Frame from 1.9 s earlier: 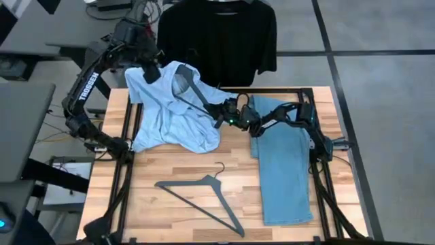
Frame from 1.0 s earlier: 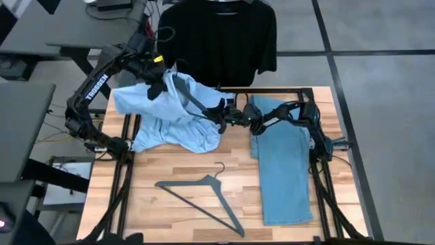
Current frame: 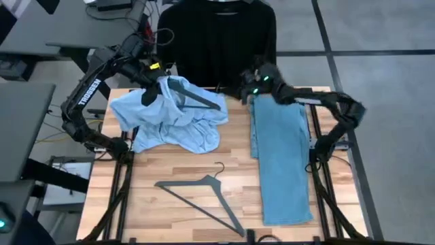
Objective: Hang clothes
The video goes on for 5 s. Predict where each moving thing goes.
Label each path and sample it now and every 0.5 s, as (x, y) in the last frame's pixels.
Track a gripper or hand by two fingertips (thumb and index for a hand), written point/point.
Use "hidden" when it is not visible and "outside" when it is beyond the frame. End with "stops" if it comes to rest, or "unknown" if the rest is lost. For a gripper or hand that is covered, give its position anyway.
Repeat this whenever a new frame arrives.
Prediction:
dark grey hanger: (173, 93) (180, 103) (182, 107) (181, 106) (178, 100) (173, 90) (170, 86) (169, 84) (169, 85) (173, 81) (178, 77)
left gripper: (167, 84)/(165, 82) (170, 93)/(169, 91) (172, 97)/(170, 94) (173, 97)/(172, 94) (173, 94)/(172, 91) (173, 89)/(171, 86) (170, 85)/(169, 82) (169, 84)/(167, 82) (168, 85)/(167, 82) (171, 81)/(170, 79) (175, 78)/(173, 75)
right gripper: (222, 94)/(222, 86) (209, 103)/(209, 96) (199, 108)/(200, 103) (197, 103)/(198, 100) (200, 98)/(201, 96) (205, 93)/(206, 90) (207, 91)/(208, 88) (209, 91)/(210, 89) (209, 95)/(209, 92) (213, 96)/(214, 93) (217, 97)/(218, 95)

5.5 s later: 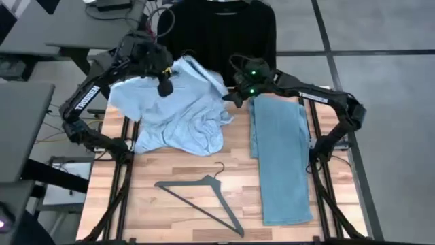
light blue polo shirt: (175, 109) (179, 99) (188, 96) (192, 88) (192, 93) (191, 99) (189, 104) (191, 105) (197, 104) (200, 103) (201, 102)
dark grey hanger: (182, 73) (188, 63) (191, 61) (184, 53) (182, 58) (184, 68) (186, 78) (187, 80) (193, 79) (197, 76) (199, 72)
left gripper: (178, 74)/(177, 71) (183, 69)/(181, 66) (184, 66)/(182, 63) (173, 60)/(171, 57) (170, 65)/(168, 62) (171, 73)/(170, 70) (172, 81)/(172, 79) (173, 84)/(172, 81) (174, 86)/(173, 83) (167, 86)/(167, 84) (166, 85)/(165, 83)
right gripper: (222, 99)/(222, 97) (214, 95)/(215, 93) (212, 110)/(213, 108) (235, 97)/(237, 84) (242, 91)/(241, 79) (236, 89)/(236, 77) (231, 87)/(231, 76) (224, 94)/(224, 90) (229, 92)/(230, 90) (235, 89)/(236, 87) (239, 87)/(239, 85)

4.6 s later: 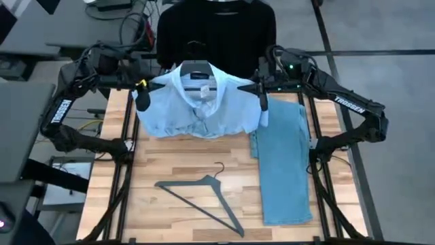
light blue polo shirt: (200, 103) (202, 101) (204, 97) (203, 85) (195, 60) (202, 53) (213, 54) (211, 54) (210, 53) (216, 50) (222, 46)
dark grey hanger: (197, 75) (200, 71) (202, 64) (199, 48) (195, 13) (204, 2) (213, 2) (213, 3) (213, 3) (218, 2) (224, 1)
left gripper: (166, 86)/(165, 84) (167, 83)/(166, 81) (171, 74)/(169, 69) (170, 62)/(167, 53) (164, 41)/(162, 33) (164, 43)/(162, 35) (164, 45)/(162, 37) (168, 60)/(166, 54) (175, 67)/(173, 63) (178, 70)/(175, 65) (179, 72)/(177, 67)
right gripper: (237, 88)/(237, 86) (239, 86)/(240, 84) (240, 81)/(241, 79) (235, 68)/(236, 66) (227, 39)/(227, 36) (231, 25)/(232, 22) (244, 27)/(245, 25) (266, 49)/(271, 42) (219, 80)/(222, 77) (239, 59)/(241, 55) (249, 39)/(250, 35)
human hand: outside outside outside outside outside (273, 215)/(283, 207) (283, 222)/(292, 212) outside outside (266, 190)/(276, 182) (268, 178)/(280, 171)

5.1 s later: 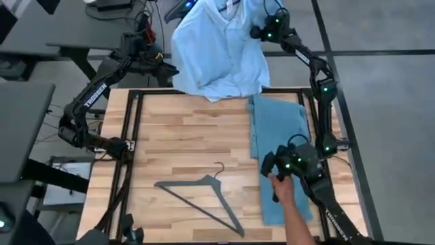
light blue polo shirt: (223, 45) (211, 45) (213, 42) stops
dark grey hanger: (226, 1) (215, 2) (217, 3) stops
dark grey hanger: (205, 197) (205, 197) (205, 197) (205, 197) (205, 197) (205, 197) (205, 197) (205, 197) (205, 189) (204, 179) (203, 169)
left gripper: (179, 72)/(177, 67) (181, 71)/(178, 65) (182, 80)/(181, 72) (183, 108)/(183, 101) (185, 136)/(185, 129) (180, 167)/(181, 160) (178, 188)/(181, 179) (182, 194)/(185, 186) (186, 190)/(187, 182) (188, 183)/(188, 177) (191, 177)/(189, 172)
right gripper: (250, 35)/(251, 31) (232, 68)/(234, 65) (239, 86)/(241, 82) (251, 117)/(254, 110) (263, 149)/(266, 139) (259, 167)/(262, 158) (244, 182)/(248, 174) (242, 195)/(247, 190) (239, 195)/(244, 190) (234, 191)/(239, 186) (229, 187)/(235, 182)
human hand: (269, 175)/(281, 168) (260, 219)/(271, 209) outside outside outside outside outside outside outside outside outside

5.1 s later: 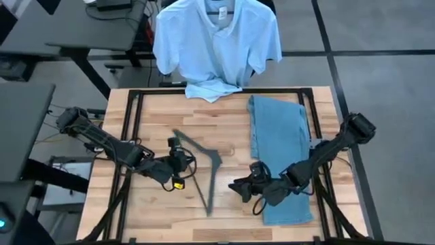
left gripper: (191, 176)/(189, 171) (198, 164)/(197, 159) (206, 152)/(205, 146) (213, 140)/(212, 135) (218, 131)/(216, 125) (214, 133)/(212, 127) (214, 133)/(213, 127) (214, 132)/(213, 126) (218, 127)/(217, 121) (222, 124)/(221, 117) (223, 127)/(222, 120)
right gripper: (228, 186)/(234, 181) (247, 171)/(252, 167) (258, 160)/(263, 156) (258, 156)/(262, 150) (257, 151)/(260, 144) (253, 147)/(254, 140) (252, 156)/(253, 151) (254, 156)/(255, 153) (260, 144)/(261, 141) (270, 141)/(271, 138) (267, 165)/(269, 159)

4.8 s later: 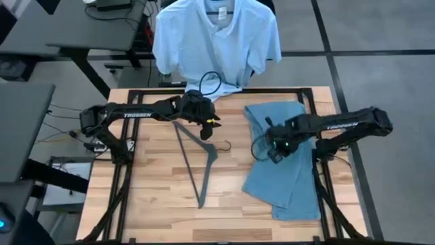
folded blue jeans: (283, 161) (283, 164) (282, 167) (281, 173) (281, 176) stops
left gripper: (222, 126)/(220, 119) (226, 129)/(225, 123) (230, 142)/(228, 135) (234, 156)/(232, 149) (240, 165)/(238, 158) (245, 168)/(244, 162) (247, 166)/(246, 160) (248, 167)/(247, 161) (253, 170)/(253, 166) (253, 169)/(252, 164) (250, 168)/(249, 162)
right gripper: (272, 159)/(273, 156) (269, 178)/(271, 173) (268, 203)/(270, 199) (273, 224)/(275, 220) (277, 225)/(279, 220) (264, 214)/(267, 208) (255, 207)/(258, 201) (257, 212)/(260, 207) (257, 229)/(259, 225) (264, 232)/(267, 228) (278, 229)/(281, 223)

